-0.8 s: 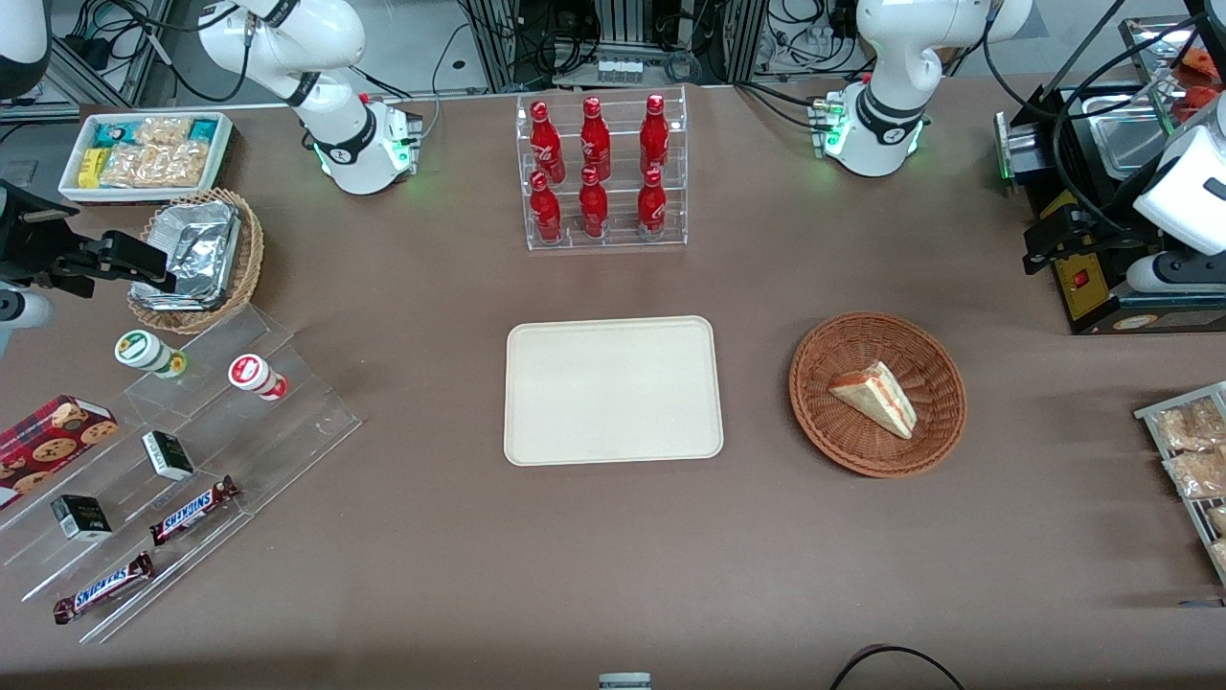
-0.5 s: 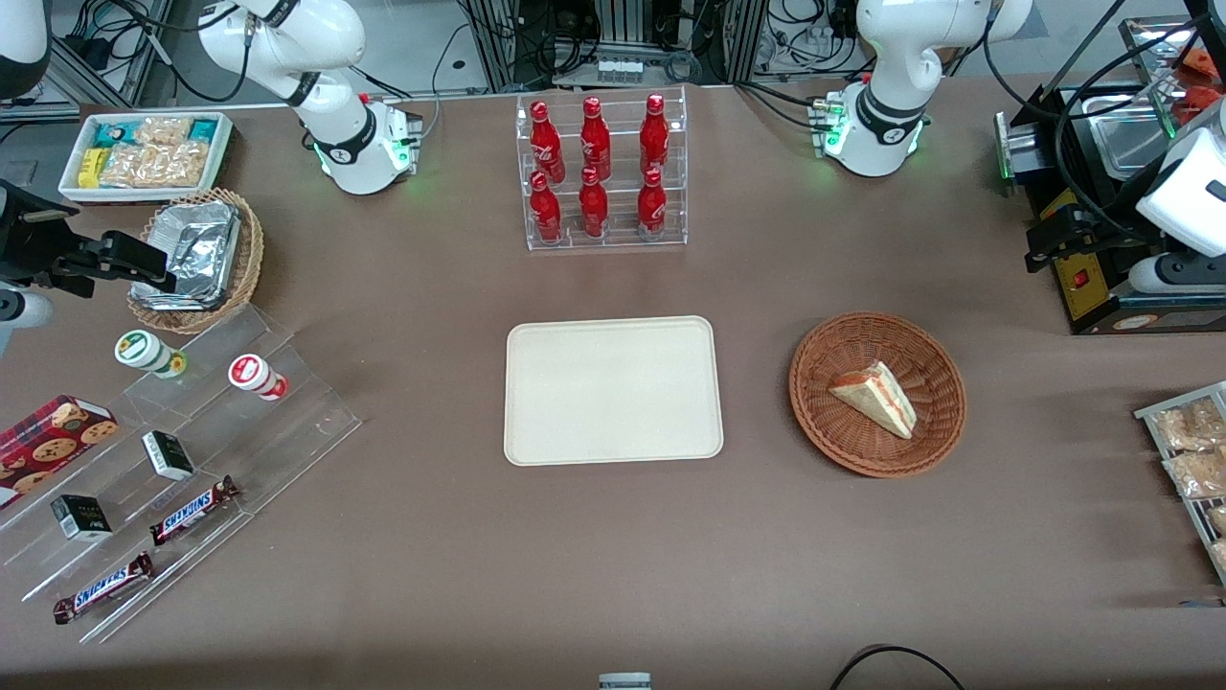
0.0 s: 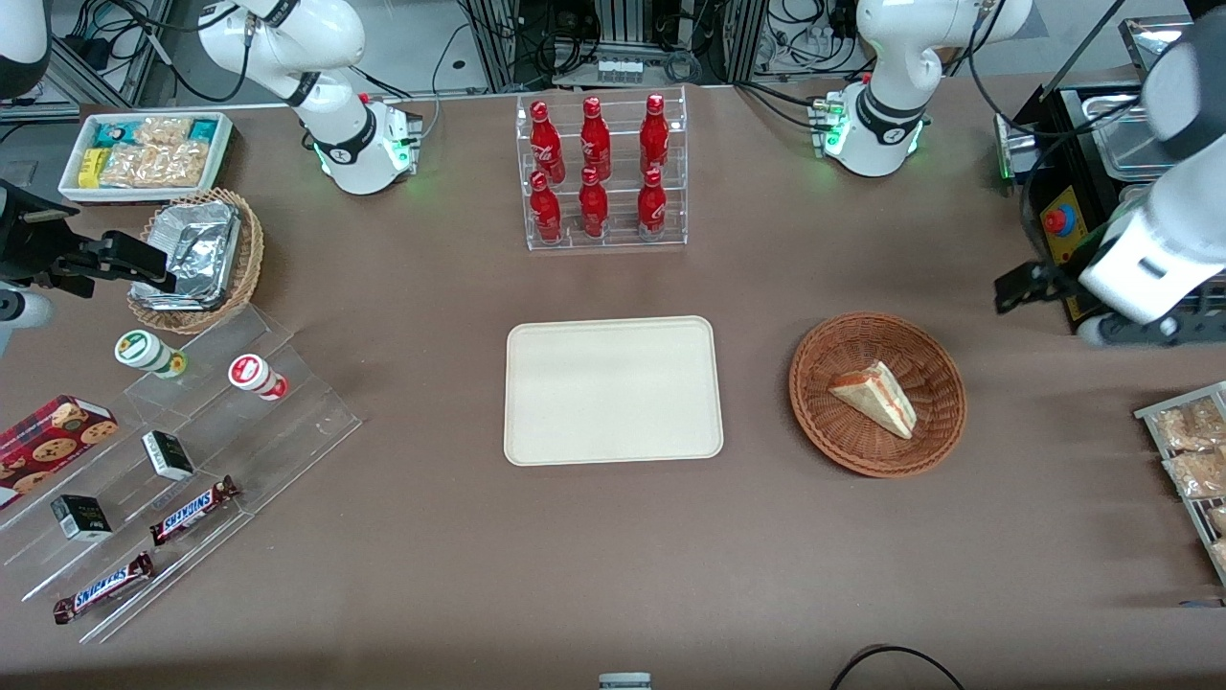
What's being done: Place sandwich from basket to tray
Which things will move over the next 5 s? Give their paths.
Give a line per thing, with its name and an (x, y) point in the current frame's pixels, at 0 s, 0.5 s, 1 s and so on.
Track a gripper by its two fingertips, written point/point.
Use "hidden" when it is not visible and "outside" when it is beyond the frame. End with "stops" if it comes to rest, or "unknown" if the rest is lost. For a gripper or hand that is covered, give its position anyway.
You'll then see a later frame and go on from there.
triangular sandwich: (875, 397) (875, 397) (875, 397) (875, 397) (875, 397) (868, 399) (859, 401) (806, 400) (679, 392) (621, 384) (609, 379)
gripper: (1001, 307)/(1075, 304) (940, 370)/(994, 348) (889, 397)/(920, 358) (867, 400)/(896, 361) (860, 397)/(888, 359) (863, 394)/(878, 373) (898, 381)/(904, 373) (774, 368)/(783, 362) (650, 351)/(659, 348) (610, 348)/(619, 348) (614, 353)/(622, 353)

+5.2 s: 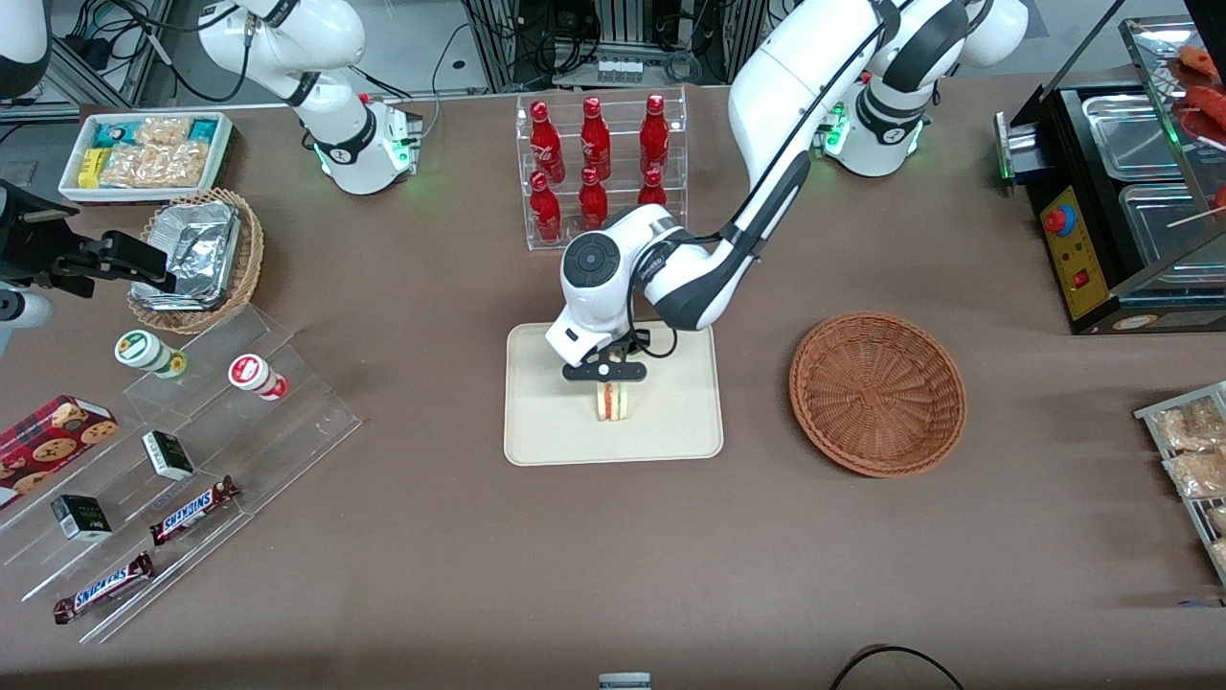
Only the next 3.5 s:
gripper: (609, 357)/(618, 357) (595, 355)/(619, 355) (586, 346)/(640, 344) (671, 312)/(736, 299) (812, 300)/(887, 288) (926, 270)/(1007, 264) (1025, 251)/(1110, 253) (1029, 263)/(1115, 267)

